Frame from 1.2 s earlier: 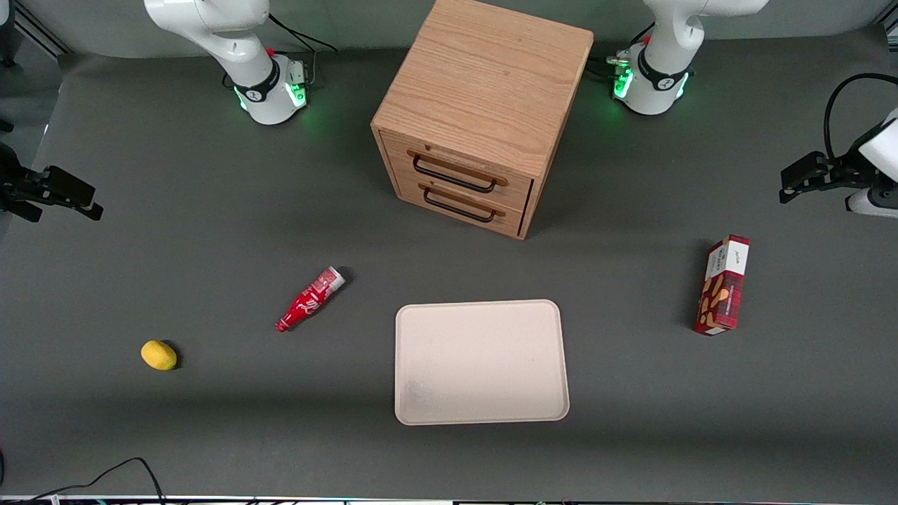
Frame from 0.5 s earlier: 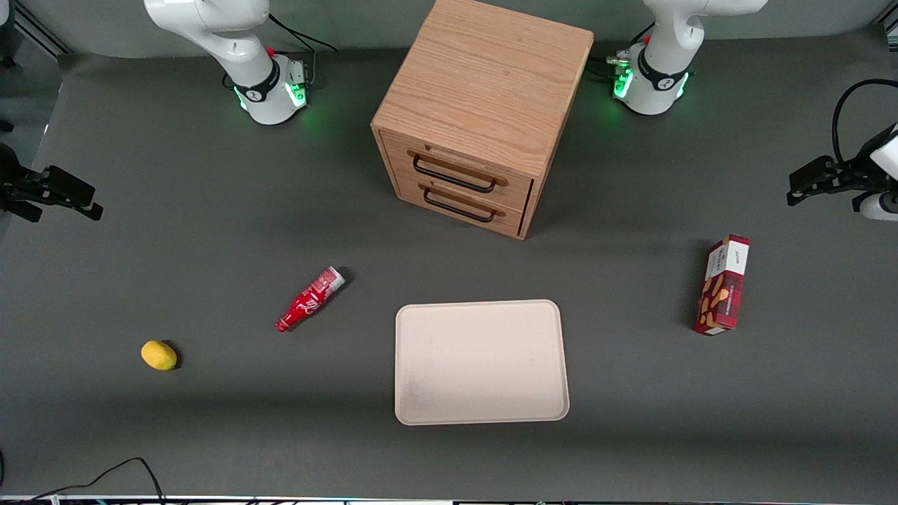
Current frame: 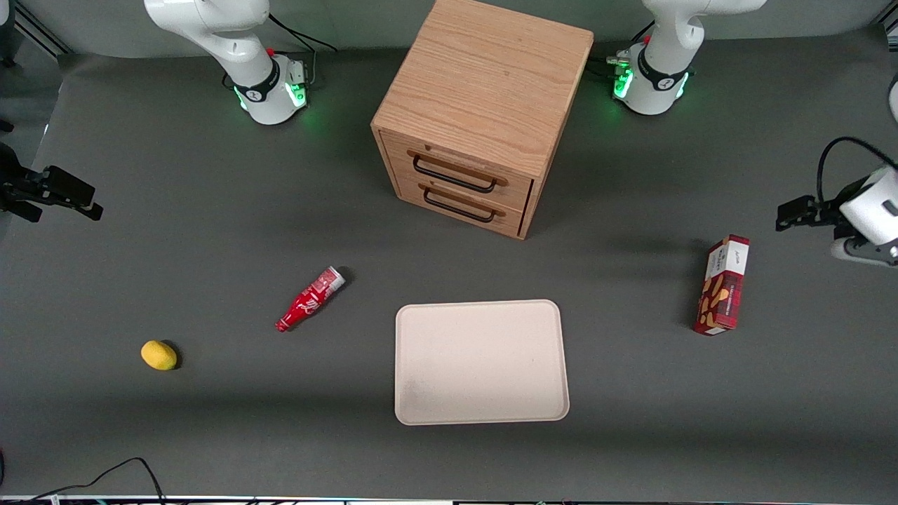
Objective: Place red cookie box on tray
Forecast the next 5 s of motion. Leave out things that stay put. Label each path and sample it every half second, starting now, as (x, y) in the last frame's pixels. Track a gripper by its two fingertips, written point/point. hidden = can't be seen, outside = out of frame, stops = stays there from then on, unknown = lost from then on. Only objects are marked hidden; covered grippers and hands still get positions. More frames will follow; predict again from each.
red cookie box: (723, 285) (723, 285) (723, 285) (723, 285) (723, 285) (723, 285) (724, 286) (758, 266) (793, 246) (783, 239) (656, 295)
gripper: (779, 226)/(833, 234) (758, 253)/(805, 266) (728, 279)/(770, 292) (708, 285)/(749, 297) (707, 285)/(747, 298) (711, 288)/(738, 297) (717, 291)/(730, 295) (724, 288)/(737, 293) (773, 259)/(790, 265) (779, 246)/(798, 252) (633, 303)/(650, 306)

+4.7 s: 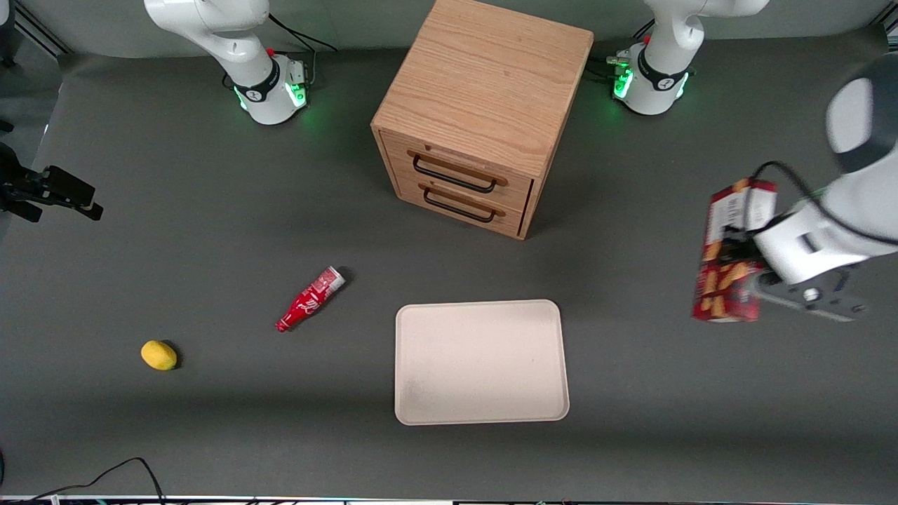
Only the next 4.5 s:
red cookie box: (732, 251) (598, 329) (574, 342) (550, 356) stops
gripper: (717, 262)/(735, 267) (589, 340)/(605, 341) (550, 365)/(565, 365) (542, 364)/(556, 364) (531, 365)/(566, 366) (531, 363)/(573, 364) (592, 319)/(643, 323) (715, 302)/(773, 311) (746, 261)/(797, 265) (772, 213)/(830, 218)

